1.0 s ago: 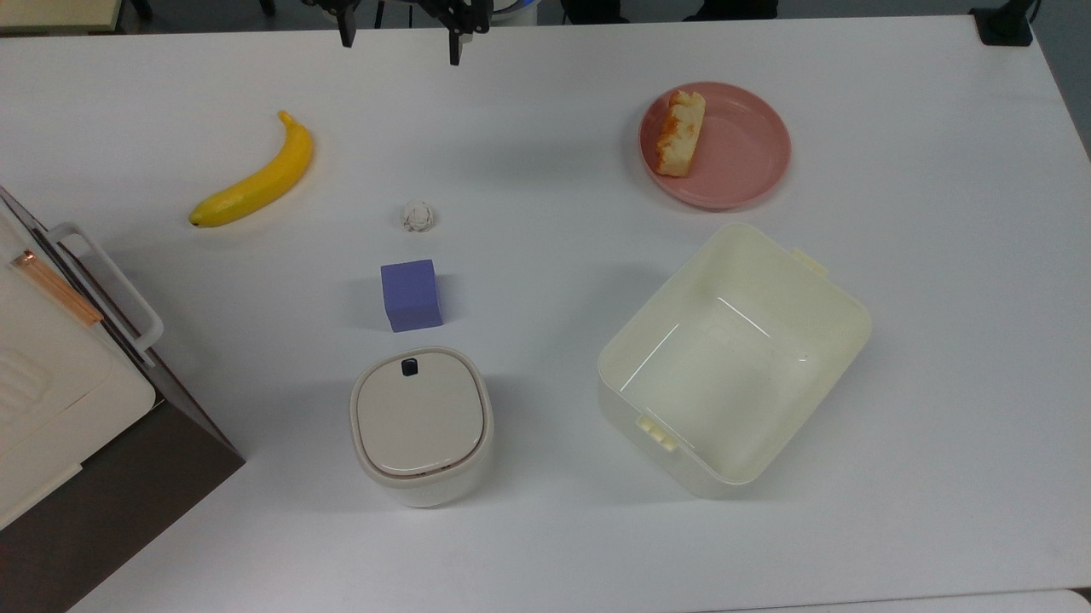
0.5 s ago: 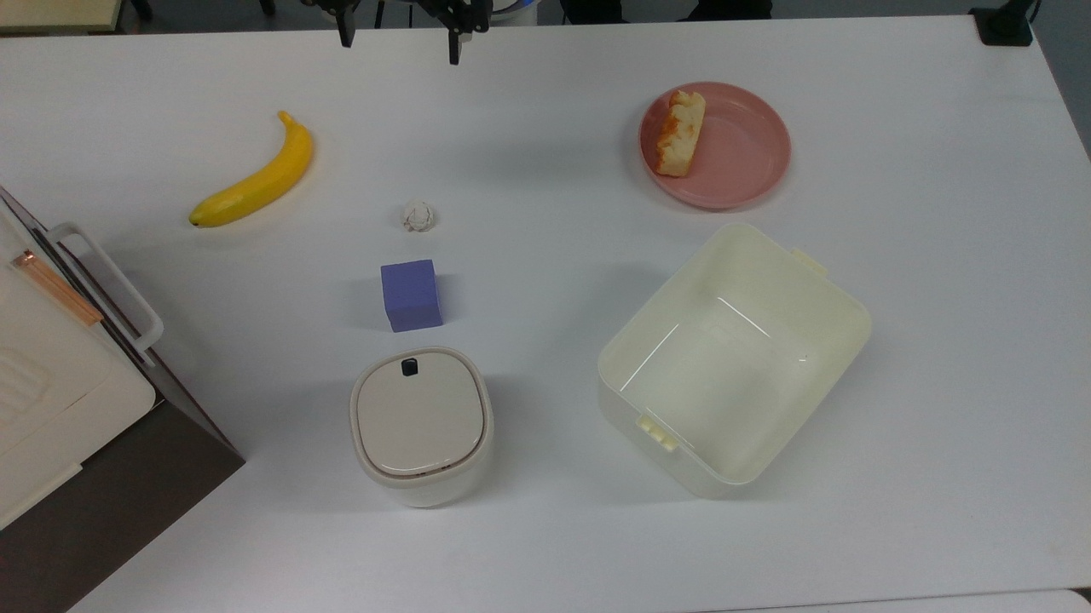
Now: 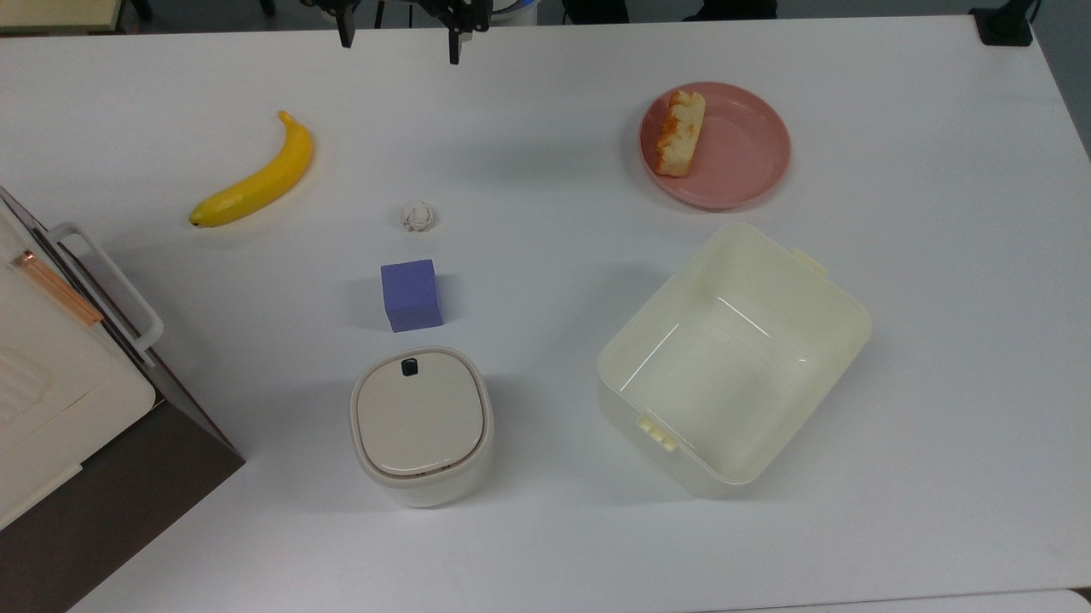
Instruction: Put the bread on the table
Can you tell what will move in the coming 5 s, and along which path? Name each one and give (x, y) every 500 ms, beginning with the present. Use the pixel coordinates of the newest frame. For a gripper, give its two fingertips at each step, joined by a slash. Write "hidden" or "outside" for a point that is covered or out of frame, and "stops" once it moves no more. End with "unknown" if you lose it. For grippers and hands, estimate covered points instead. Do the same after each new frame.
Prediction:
toasted bread slice: (680, 133) (680, 133) (680, 133) (680, 133) (680, 133) (680, 133) (680, 133) (680, 133) (665, 134) (639, 132) (568, 145)
gripper: (355, 41)/(451, 57) (355, 42)/(452, 57) (357, 46)/(453, 59) (421, 72)/(509, 79) (554, 86)/(630, 98) (653, 72)/(724, 77) (668, 109)/(731, 114) (652, 130)/(701, 136) (678, 136)/(687, 137) (661, 117)/(667, 117) (550, 148)/(557, 149)

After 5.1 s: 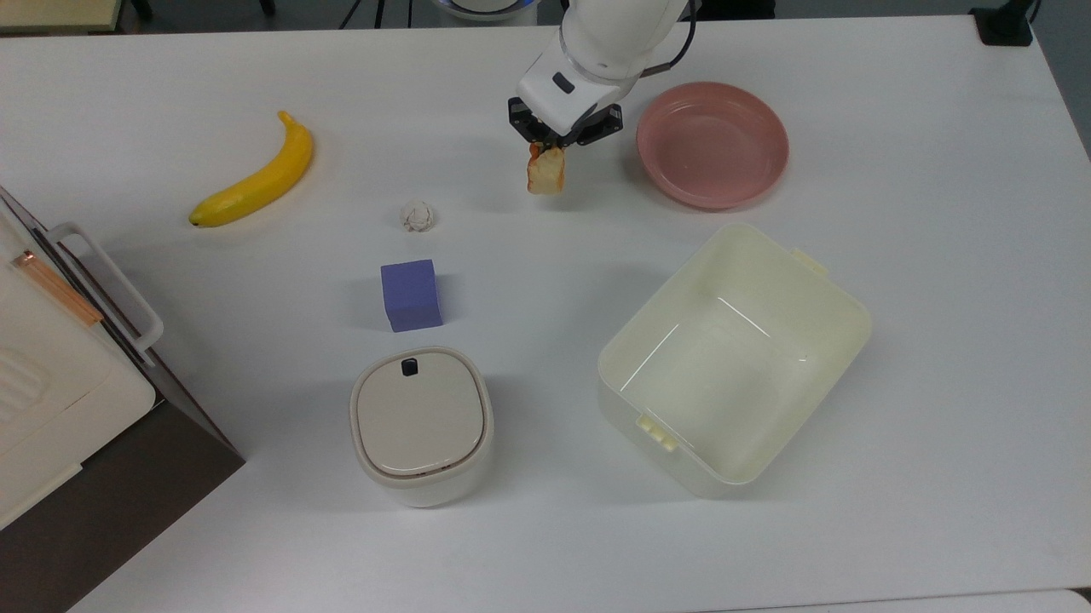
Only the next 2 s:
toasted bread slice: (549, 150) (535, 186) stops
gripper: (544, 150)/(551, 150) (492, 152)/(555, 160) (395, 88)/(484, 105) (350, 64)/(443, 84) (344, 56)/(438, 75)

